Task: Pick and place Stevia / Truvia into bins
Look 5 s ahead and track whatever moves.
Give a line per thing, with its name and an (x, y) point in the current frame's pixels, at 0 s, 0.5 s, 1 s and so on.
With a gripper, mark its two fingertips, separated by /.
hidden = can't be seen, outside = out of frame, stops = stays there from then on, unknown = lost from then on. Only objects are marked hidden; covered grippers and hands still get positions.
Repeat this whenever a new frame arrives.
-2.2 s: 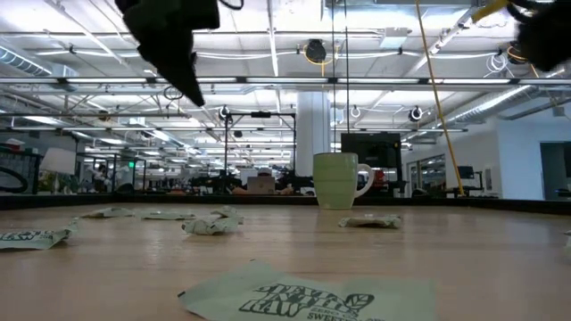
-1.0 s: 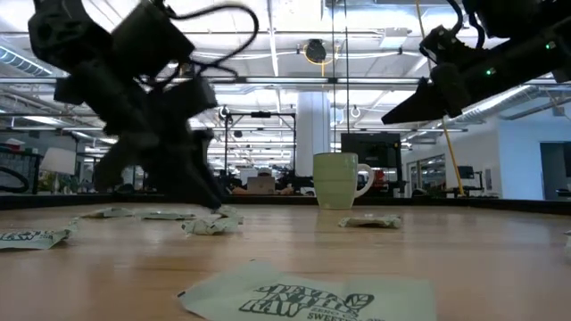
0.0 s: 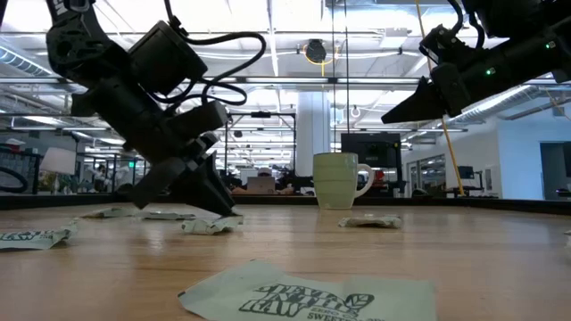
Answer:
crumpled green sweetener packet: (229, 213) (258, 187) (289, 153) (319, 116) (344, 88) (332, 134) (310, 208) (302, 215) (300, 213) (350, 159) (425, 79)
robot's left gripper: (231, 209)/(228, 216) (245, 200)/(245, 201) (324, 71)/(324, 71) (329, 87)/(329, 87) (337, 68)/(337, 68) (335, 78)/(335, 77) (334, 81)/(335, 76) (324, 59)/(325, 53) (301, 49)/(301, 44) (298, 55)/(299, 50) (296, 47)/(297, 41)
robot's right gripper: (382, 126)/(384, 126) (384, 125)/(382, 126) (358, 116)/(353, 116) (349, 99)/(342, 105) (348, 106)/(342, 111) (345, 107)/(342, 110) (345, 118)/(345, 118) (317, 181)/(312, 182) (317, 236)/(314, 232) (329, 178)/(328, 178) outside

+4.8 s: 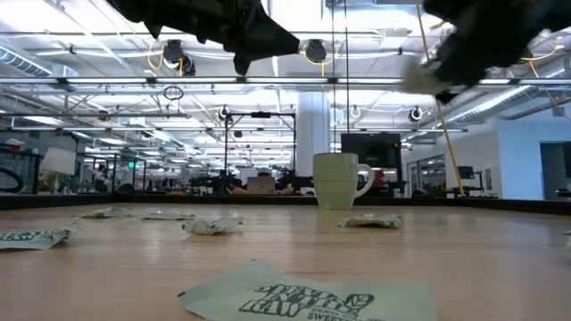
robot's left gripper: (297, 50)/(298, 45) (295, 51)/(296, 46) (295, 50)/(296, 45) (295, 51)/(296, 46) (273, 93)/(273, 89) (275, 91)/(275, 88) (278, 84)/(279, 80) stops
robot's right gripper: (434, 93)/(432, 95) outside outside outside outside outside outside outside outside outside outside

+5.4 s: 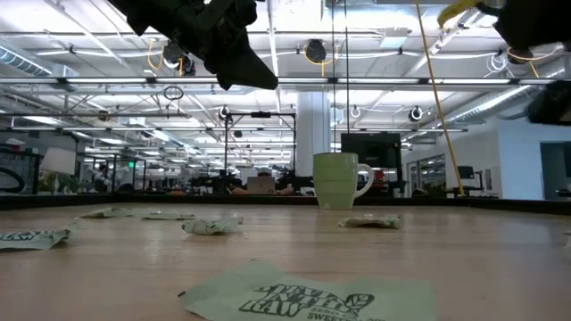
robot's left gripper: (276, 86)/(277, 83) (276, 88)/(276, 85) (278, 85)/(278, 82) (277, 85)/(278, 83) (278, 84)/(279, 82) (274, 90)/(275, 87) (152, 165)/(151, 165) (129, 170)/(126, 169) (107, 169)/(101, 165) outside outside
robot's right gripper: outside outside outside outside outside outside (390, 86)/(388, 87) (369, 89)/(366, 90) (356, 80)/(354, 78) (348, 55)/(347, 50) (346, 44)/(345, 40)

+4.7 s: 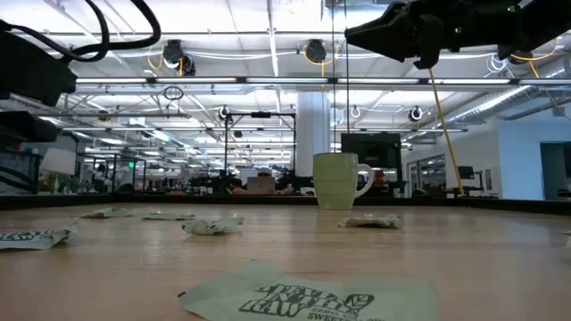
small green sweetener packet: hidden hidden (150, 155) (297, 65) (315, 92) (307, 95) (329, 78) (327, 81) (327, 87) hidden hidden
robot's left gripper: outside outside (165, 157)/(164, 157) (301, 59)/(302, 59) (319, 87)/(319, 87) (312, 87)/(312, 87) (331, 71)/(332, 71) (329, 73)/(331, 73) (325, 78)/(329, 79) (301, 89)/(311, 96) (296, 93)/(307, 101)
robot's right gripper: (347, 46)/(346, 42) (346, 44)/(345, 40) (337, 49)/(335, 52) (318, 84)/(320, 97) (316, 107)/(320, 121) (315, 103)/(319, 117) (314, 93)/(317, 105) (315, 99)/(316, 100) (317, 108)/(317, 108) (365, 117)/(365, 117) outside

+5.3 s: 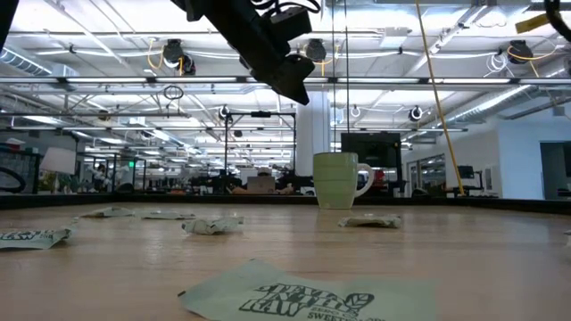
green sweetener packet: (108, 213) (108, 213) (108, 213) (108, 213) (108, 213) (108, 213) (108, 213) (108, 213) (107, 212) (180, 160) (258, 103)
flat green sweetener packet: (167, 216) (167, 216) (167, 216) (167, 216) (167, 216) (167, 216) (167, 216) (167, 216) (167, 216) (187, 218) (208, 219)
robot's left gripper: (295, 94)/(306, 102) (302, 86)/(314, 93) (299, 91)/(308, 101) (267, 114)/(272, 126) (189, 139)/(183, 144) (120, 159)/(125, 161) (114, 177)/(123, 175) (108, 206)/(115, 212) (106, 214)/(109, 217) (203, 164)/(203, 163) (264, 100)/(264, 100)
robot's right gripper: outside outside outside (466, 92)/(463, 102) (380, 98)/(378, 106) (336, 120)/(337, 127) (312, 105)/(317, 109) (298, 71)/(300, 76) (298, 83)/(300, 89) (304, 95)/(299, 99) (309, 101)/(298, 100)

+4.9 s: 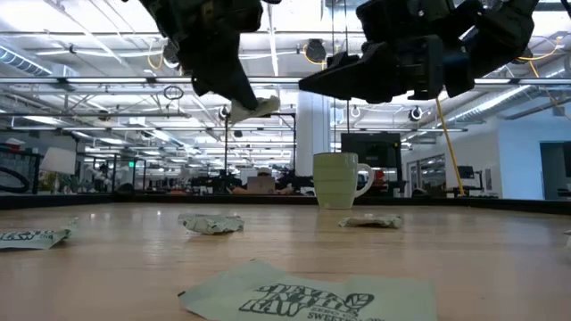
green sweetener packet: (253, 109) (278, 78) (281, 81) (284, 78) (285, 82) (313, 139) (462, 43) hidden hidden hidden hidden
robot's left gripper: (256, 108)/(256, 108) (279, 78)/(279, 77) (281, 82)/(281, 81) (286, 75)/(286, 74) (286, 77)/(287, 73) (283, 89)/(284, 86) (282, 93)/(282, 92) (279, 102)/(279, 102) (277, 110)/(279, 110) (282, 108)/(284, 108) (282, 108)/(285, 107)
robot's right gripper: (311, 95)/(300, 96) (294, 114)/(287, 105) (296, 81)/(287, 75) (291, 82)/(289, 80) (291, 87)/(291, 87) (317, 138)/(317, 138) (460, 46)/(459, 47) outside outside outside outside

